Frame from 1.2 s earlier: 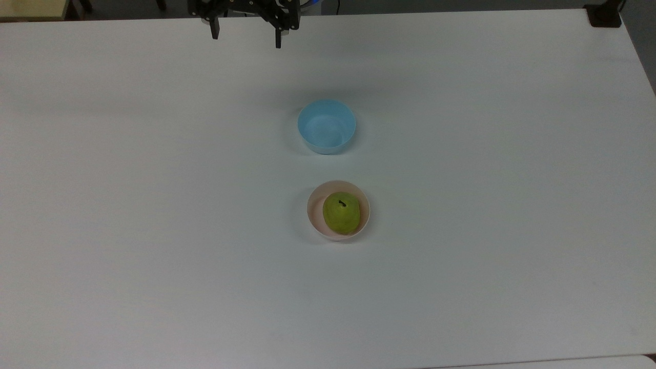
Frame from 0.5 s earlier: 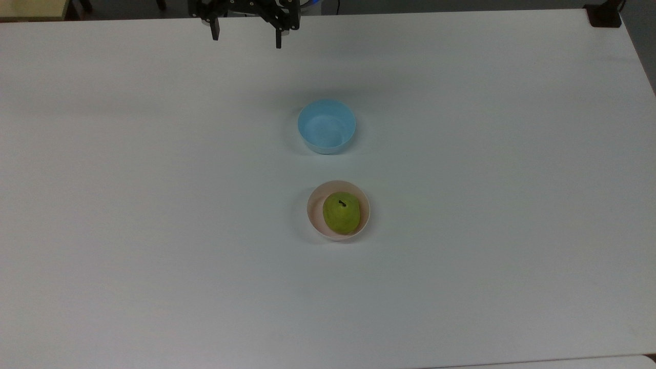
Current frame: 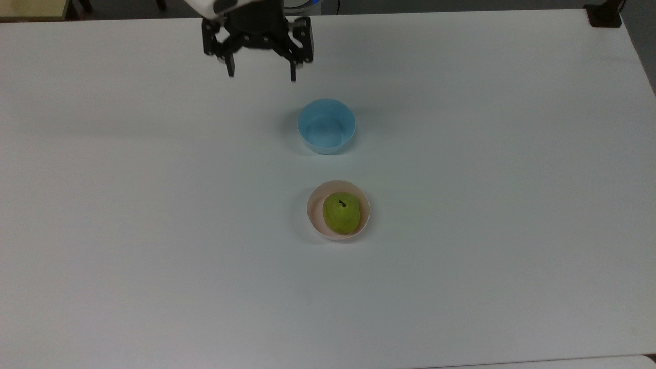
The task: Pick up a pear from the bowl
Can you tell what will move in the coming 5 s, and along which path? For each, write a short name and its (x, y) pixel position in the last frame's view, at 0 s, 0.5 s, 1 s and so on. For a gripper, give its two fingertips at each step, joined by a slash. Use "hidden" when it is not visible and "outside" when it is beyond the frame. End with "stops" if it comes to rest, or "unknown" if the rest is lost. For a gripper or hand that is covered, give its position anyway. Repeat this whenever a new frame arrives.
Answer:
green pear: (341, 213) (341, 213) (341, 213) (341, 213) (341, 214) (340, 214) (336, 208) (308, 194) (255, 205) (238, 220) (237, 218)
gripper: (235, 75)/(290, 79) (281, 144)/(333, 143) (298, 188)/(346, 185) (311, 202)/(357, 198) (315, 205)/(358, 201) (326, 212)/(355, 208) (325, 204)/(355, 201) (290, 190)/(322, 189) (235, 202)/(266, 202) (222, 215)/(253, 216) (208, 203)/(258, 204)

